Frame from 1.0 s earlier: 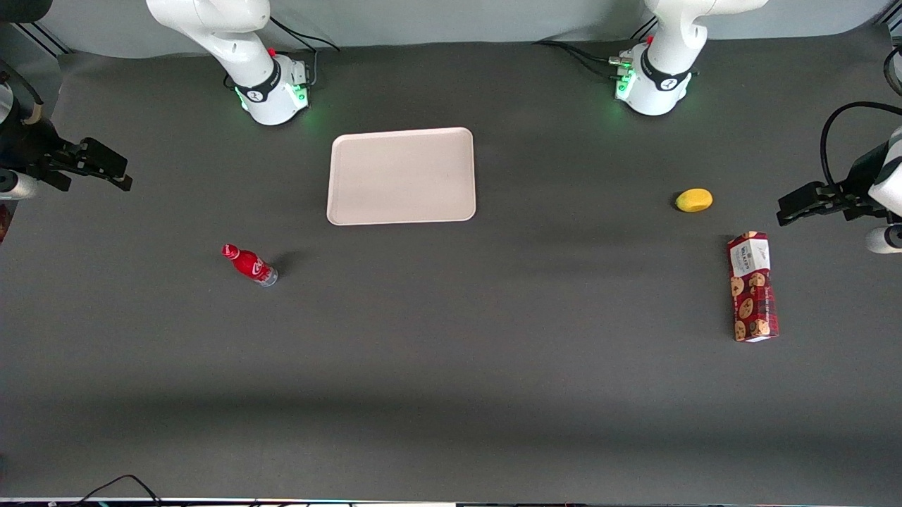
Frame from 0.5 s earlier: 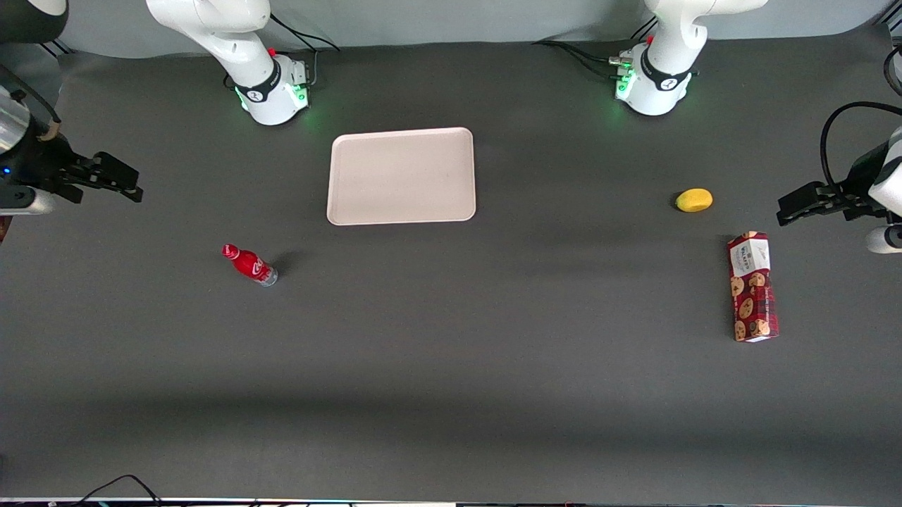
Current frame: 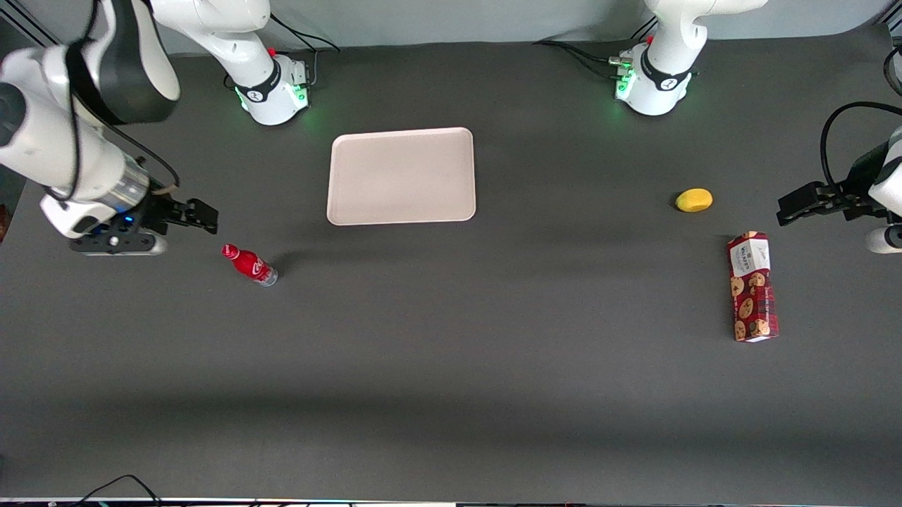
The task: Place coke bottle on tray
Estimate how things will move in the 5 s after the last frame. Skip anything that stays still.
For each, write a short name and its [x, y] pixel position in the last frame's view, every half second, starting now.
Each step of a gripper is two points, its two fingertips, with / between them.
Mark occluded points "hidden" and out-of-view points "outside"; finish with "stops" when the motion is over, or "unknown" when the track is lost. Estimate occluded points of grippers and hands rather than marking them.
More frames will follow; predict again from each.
red coke bottle: [252, 266] [252, 266] [252, 266] [252, 266] [248, 259] [230, 222] [236, 171] [293, 141] [330, 149] [335, 169] [341, 177]
gripper: [167, 231]/[213, 230] [203, 239]/[243, 239] [217, 253]/[256, 252] [224, 256]/[253, 255] [231, 257]/[245, 257] [203, 237]/[219, 236] [209, 151]/[228, 148] [275, 122]/[293, 119] [315, 132]/[330, 130] [318, 157]/[333, 155] [326, 167]/[340, 165]

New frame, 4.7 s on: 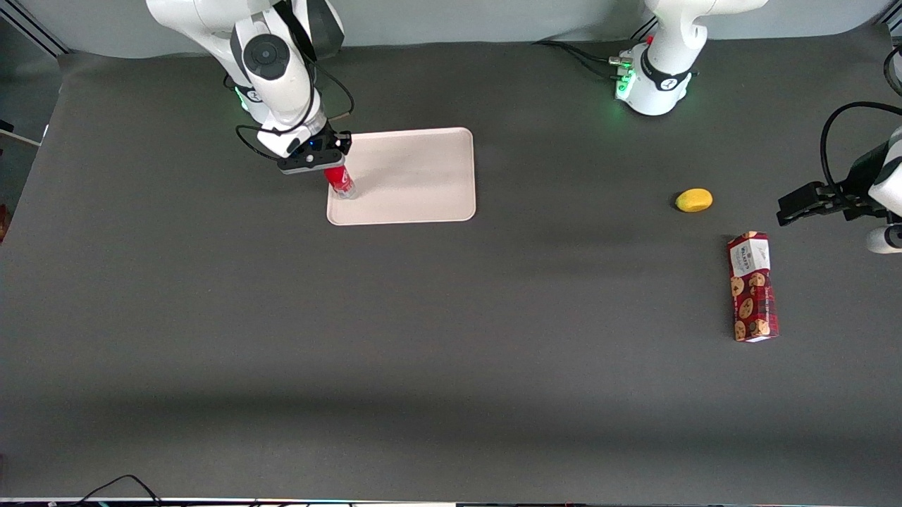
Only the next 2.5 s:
gripper: [323, 164]/[337, 162] [330, 167]/[344, 165] [323, 167]/[352, 163] [281, 173]/[321, 172] [194, 198]/[239, 201] [116, 255]/[163, 258]

